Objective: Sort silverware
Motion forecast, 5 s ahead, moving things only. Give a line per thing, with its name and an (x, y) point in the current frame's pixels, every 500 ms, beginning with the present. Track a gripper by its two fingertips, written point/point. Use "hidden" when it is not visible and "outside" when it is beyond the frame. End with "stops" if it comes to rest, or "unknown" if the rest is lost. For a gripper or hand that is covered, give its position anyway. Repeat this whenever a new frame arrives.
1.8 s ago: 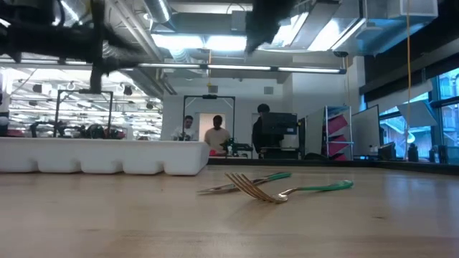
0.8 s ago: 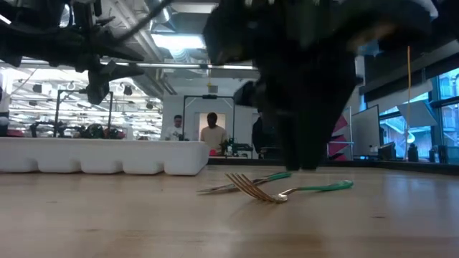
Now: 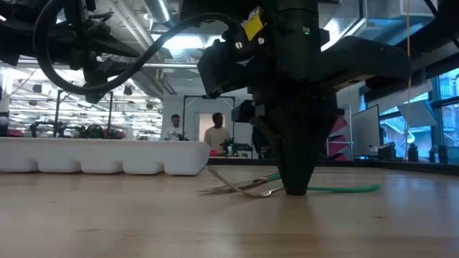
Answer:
gold fork with green handle: (294, 188) (244, 133) (199, 89) (179, 88) (180, 90) (181, 92) (179, 91) (179, 88) (180, 85) (180, 82) (175, 75)
robot's left gripper: (140, 69)/(140, 57) (139, 67)/(138, 54) (123, 58)/(121, 38) (131, 79)/(132, 53) (141, 78)/(143, 55) (146, 78)/(149, 54) (151, 77)/(152, 53) (156, 70)/(154, 45) (150, 74)/(147, 49) (148, 82)/(146, 61) (147, 74)/(146, 73)
robot's right gripper: (302, 203)/(300, 203) (258, 146)/(258, 146) (186, 83)/(186, 83) (178, 89)/(178, 89) (179, 91)/(179, 91) (179, 92)/(179, 92) (176, 90)/(176, 90) (176, 87)/(176, 87) (179, 85)/(179, 85) (172, 78)/(172, 78) (169, 75)/(169, 75)

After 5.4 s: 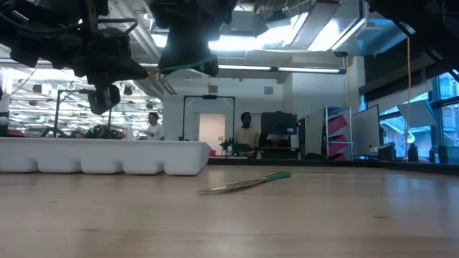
gold fork with green handle: (171, 69) (166, 68) (153, 70) (137, 84) (130, 89) (128, 74) (135, 64) (139, 62) (140, 61) (141, 63) (129, 74)
robot's left gripper: (145, 75)/(145, 75) (140, 77)/(140, 77) (135, 71)/(135, 71) (114, 84)/(114, 84) (109, 89)/(109, 89) (106, 76)/(106, 76) (113, 63)/(113, 63) (117, 61)/(118, 61) (120, 60)/(122, 53) (111, 46)/(112, 34) (108, 24)/(108, 12)
robot's right gripper: (164, 70)/(165, 73) (162, 57)/(167, 68) (202, 29)/(204, 39) (235, 39)/(236, 43) (195, 57)/(200, 62) (164, 52)/(168, 61) (163, 56)/(164, 65) (164, 55)/(165, 63) (163, 57)/(163, 57) (169, 60)/(169, 60) (155, 70)/(155, 70)

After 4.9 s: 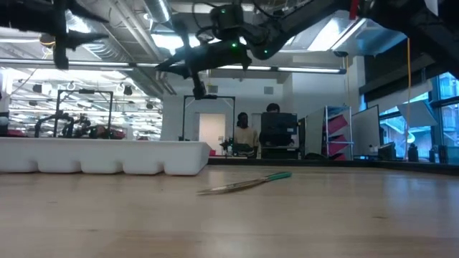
gold fork with green handle: (135, 71) (105, 85) (88, 107) (89, 120) (89, 119) (89, 119) (89, 119) (88, 122) (86, 126) (83, 130) (80, 134)
robot's left gripper: (110, 35)/(110, 23) (105, 16)/(105, 3) (107, 16)/(106, 3) (111, 40)/(111, 29) (99, 75)/(97, 66) (87, 98)/(88, 88) (100, 114)/(104, 108) (100, 127)/(107, 122) (102, 125)/(103, 125) (89, 134)/(89, 134) (77, 139)/(77, 139)
robot's right gripper: (159, 66)/(159, 66) (122, 73)/(122, 73) (100, 106)/(100, 106) (101, 105)/(102, 106) (101, 104)/(102, 105) (101, 104)/(102, 105) (101, 103)/(102, 105) (104, 104)/(105, 105) (104, 104)/(105, 105) (103, 105)/(109, 111) (99, 85)/(104, 93)

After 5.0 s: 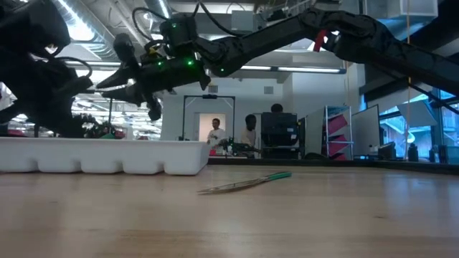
gold fork with green handle: (80, 134) (84, 134) (88, 134) (89, 136) (89, 137) (89, 139) hidden hidden (94, 123) (96, 134) hidden
robot's left gripper: (77, 139)/(77, 139) (92, 131)/(92, 131) (97, 130)/(101, 126) (102, 126)/(107, 121) (89, 151)/(96, 148) (89, 156)/(96, 154) (92, 162)/(97, 163) (99, 166)/(101, 166) (103, 140)/(103, 140) (109, 141)/(109, 141) (103, 157)/(105, 157)
robot's right gripper: (99, 85)/(104, 93) (121, 33)/(123, 41) outside outside outside outside outside outside outside outside outside

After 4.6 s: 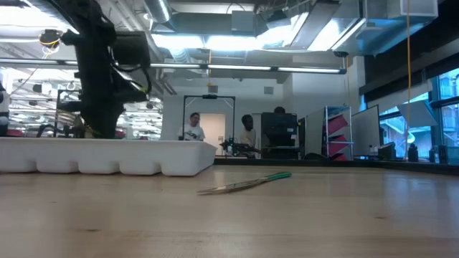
gold fork with green handle: (97, 137) hidden hidden (90, 140) (89, 138) (86, 135) (86, 134) (85, 133) (85, 133) (86, 135) (91, 140)
robot's left gripper: (110, 146)/(110, 146) (102, 157)/(105, 157) (102, 157)/(102, 157) (101, 158)/(101, 158) (94, 158)/(97, 158) (88, 158)/(91, 158) (91, 152)/(91, 152) (77, 125)/(77, 125) (79, 146)/(80, 146) (90, 133)/(100, 132) (121, 131)/(126, 130)
robot's right gripper: outside outside outside outside outside outside (318, 7)/(317, 13) (305, 65)/(305, 72) (308, 76)/(307, 83) stops

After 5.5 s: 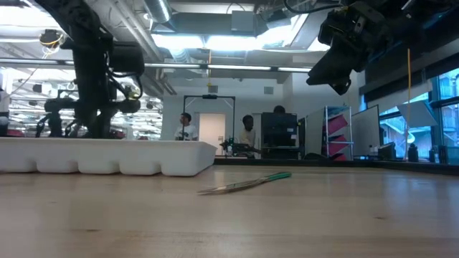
knife with green handle: hidden hidden hidden hidden hidden hidden hidden (452, 200) (417, 191) (409, 188) (409, 188)
robot's left gripper: (101, 142)/(103, 142) (130, 129)/(131, 129) (201, 67)/(202, 65) (224, 60)/(225, 58) (228, 68)/(229, 66) (228, 68)/(228, 66) (227, 62)/(227, 60) (227, 62)/(227, 60) (227, 62)/(227, 61) (222, 73)/(222, 71) (222, 73)/(222, 71)
robot's right gripper: (308, 76)/(307, 83) (309, 76)/(307, 82) (321, 58)/(318, 67) (385, 39)/(388, 55) outside outside outside outside (434, 172)/outside outside outside

